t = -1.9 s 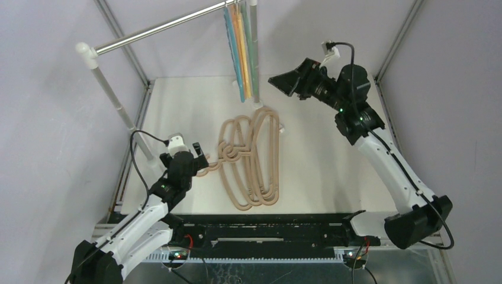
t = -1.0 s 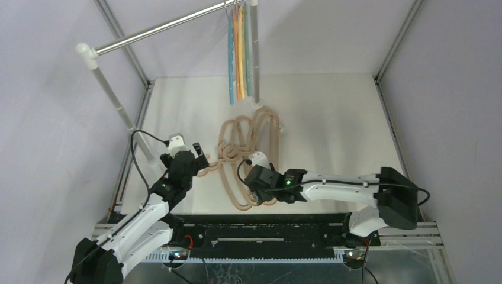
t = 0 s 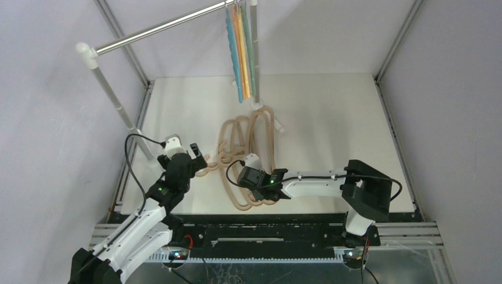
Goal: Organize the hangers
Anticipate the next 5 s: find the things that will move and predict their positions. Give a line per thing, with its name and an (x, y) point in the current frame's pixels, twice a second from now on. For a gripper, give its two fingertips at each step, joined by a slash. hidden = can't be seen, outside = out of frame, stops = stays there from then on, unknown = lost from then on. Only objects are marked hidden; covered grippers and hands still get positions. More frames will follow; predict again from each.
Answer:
beige plastic hanger: (257, 154) (261, 144) (244, 137) (212, 115) (188, 78) (188, 73) (188, 68) (192, 67) (182, 67) (186, 68) (187, 68)
robot's right gripper: (258, 192)/(259, 192) (262, 180)/(263, 179) (254, 165)/(255, 165) (226, 147)/(226, 147) (205, 111)/(205, 112) (199, 90)/(200, 90) (203, 91)/(206, 94) (219, 116)/(231, 113) (251, 188)/(262, 181) (251, 189)/(261, 183) (255, 186)/(256, 185)

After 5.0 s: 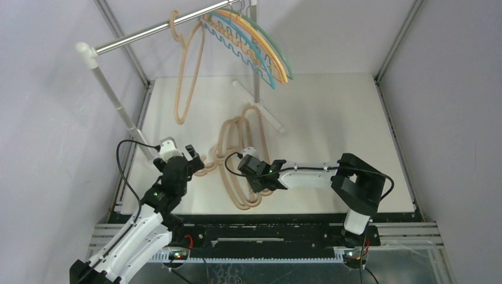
beige plastic hanger: (250, 150) (260, 142) (258, 150) (230, 136) (196, 101) (179, 83) (173, 69) (172, 73) (165, 76) stops
robot's right gripper: (255, 186)/(256, 185) (265, 179)/(266, 178) (270, 183)/(271, 183) (248, 175)/(248, 175) (213, 123)/(213, 123) (199, 112)/(199, 112) (189, 97)/(190, 97) (191, 102)/(194, 104) (206, 122)/(212, 120) (240, 194)/(246, 188) (240, 199)/(247, 192)

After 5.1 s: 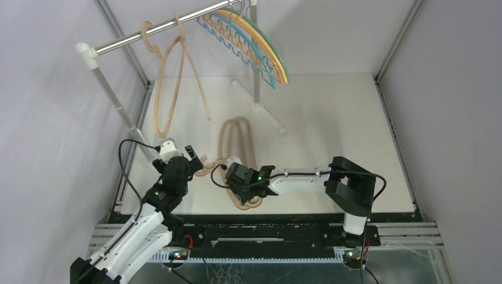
beige plastic hanger: (241, 162) (243, 157) (250, 138) (253, 137) (241, 116) (229, 90) (214, 72) (204, 60) (203, 60) (210, 60) (212, 59)
robot's right gripper: (240, 198)/(247, 192) (243, 195)/(246, 193) (255, 173)/(255, 173) (266, 170)/(266, 170) (256, 155)/(256, 155) (240, 122)/(240, 122) (222, 90)/(222, 90) (213, 88)/(213, 88) (217, 88)/(222, 90) (237, 104)/(246, 102) (245, 177)/(254, 170)

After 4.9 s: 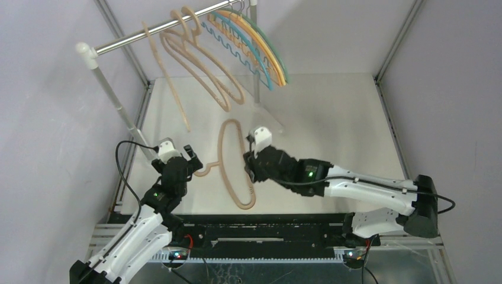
beige plastic hanger: (233, 165) (233, 165) (233, 164) (235, 162) (234, 162) (234, 162) (236, 158) (247, 140) (236, 133) (214, 132) (187, 134)
robot's right gripper: (246, 168)/(256, 161) (231, 202)/(239, 193) (229, 207)/(237, 199) (233, 204)/(242, 196) (234, 202)/(243, 193) (237, 198)/(246, 192) (246, 193)/(246, 193) (256, 165)/(256, 165) (249, 162)/(249, 162) (238, 168)/(238, 168) (215, 166)/(215, 166)

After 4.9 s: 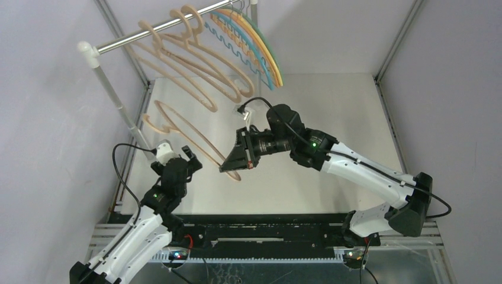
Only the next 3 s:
beige plastic hanger: (193, 140) (163, 109) (155, 80) (152, 75) (150, 80) (145, 87) (142, 82)
robot's right gripper: (221, 169)/(221, 169) (196, 143)/(196, 143) (178, 113)/(178, 113) (173, 105)/(173, 105) (172, 110)/(186, 108) (208, 141)/(225, 128) (270, 150)/(291, 143)

